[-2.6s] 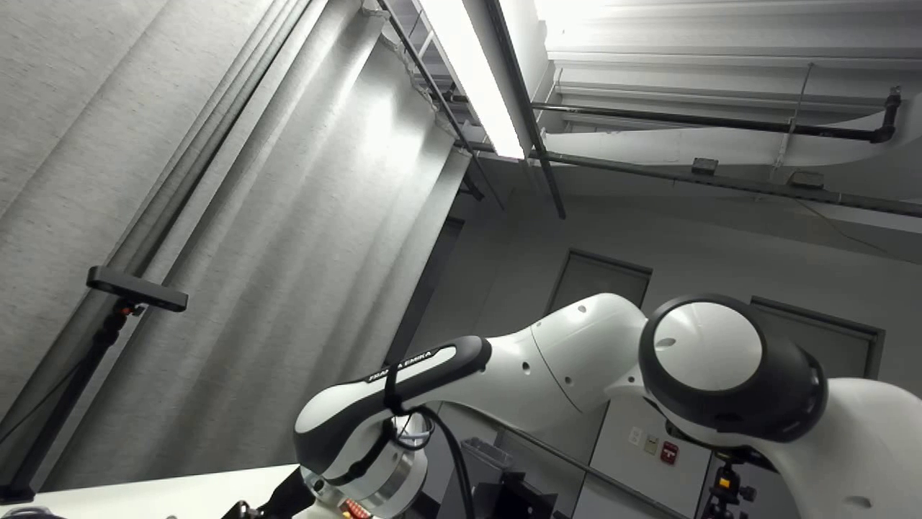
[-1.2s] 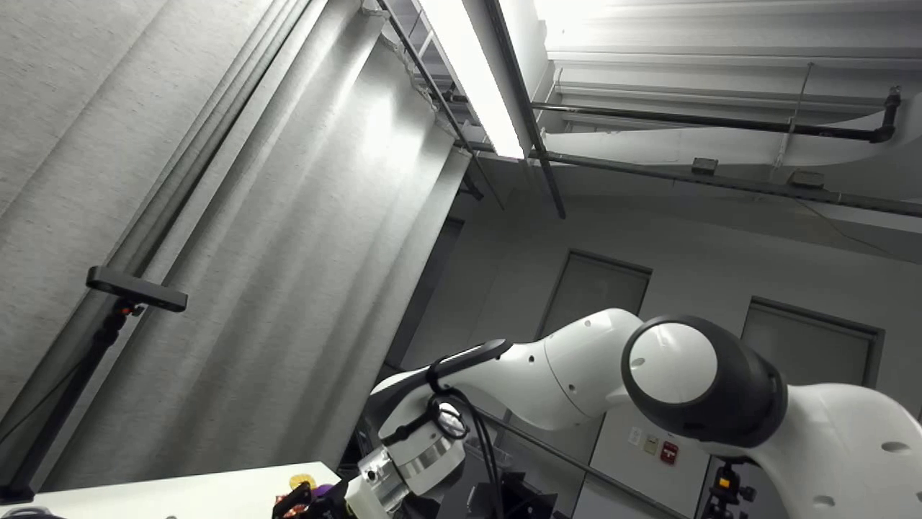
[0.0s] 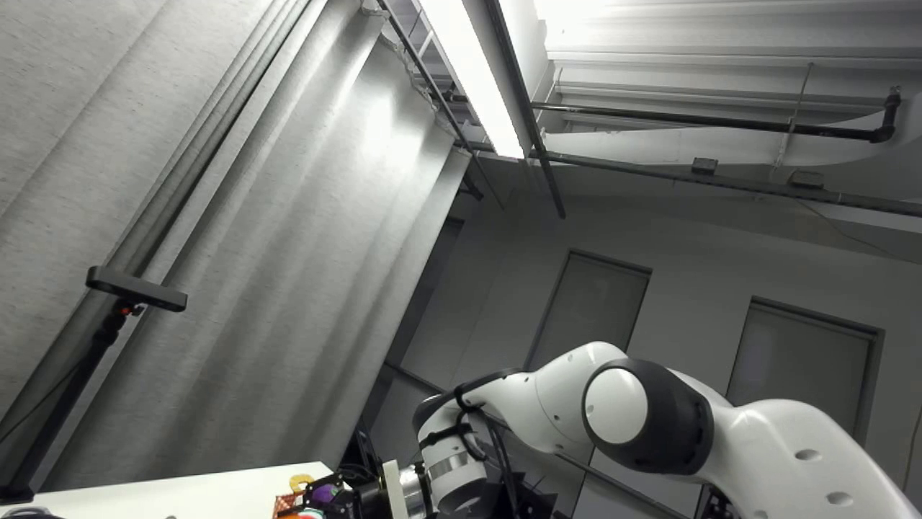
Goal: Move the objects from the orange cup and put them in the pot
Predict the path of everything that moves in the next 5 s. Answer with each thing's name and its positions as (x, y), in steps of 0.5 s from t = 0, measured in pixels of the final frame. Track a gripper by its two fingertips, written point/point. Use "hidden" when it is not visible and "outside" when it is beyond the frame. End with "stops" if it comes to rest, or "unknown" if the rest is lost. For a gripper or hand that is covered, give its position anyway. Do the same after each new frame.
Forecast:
orange cup: hidden hidden hidden (277, 496) (280, 497) (293, 513) hidden hidden (197, 518) (186, 518) hidden
gripper: outside outside/(281, 506) outside/(288, 484) outside/(290, 480) outside/(292, 480) outside/(295, 508) outside outside outside outside outside

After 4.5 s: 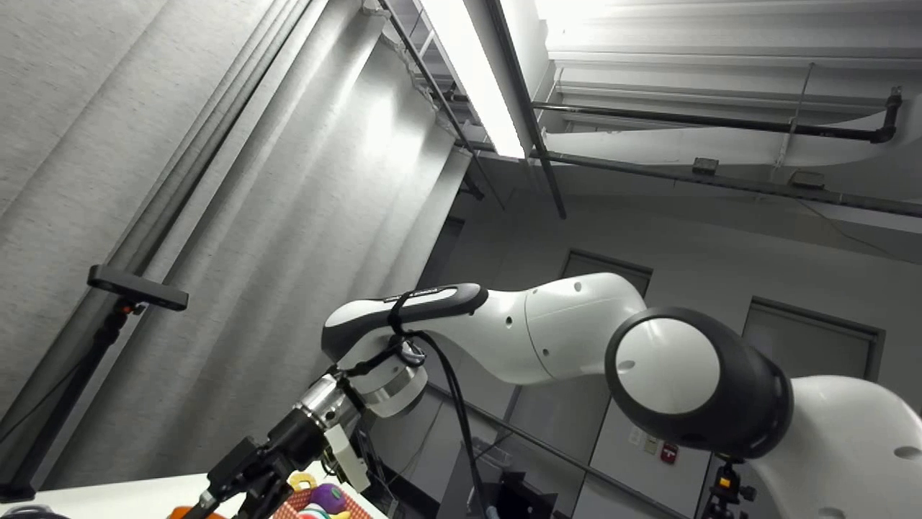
gripper: outside outside outside outside outside outside outside outside outside outside (277, 501)/(230, 514)

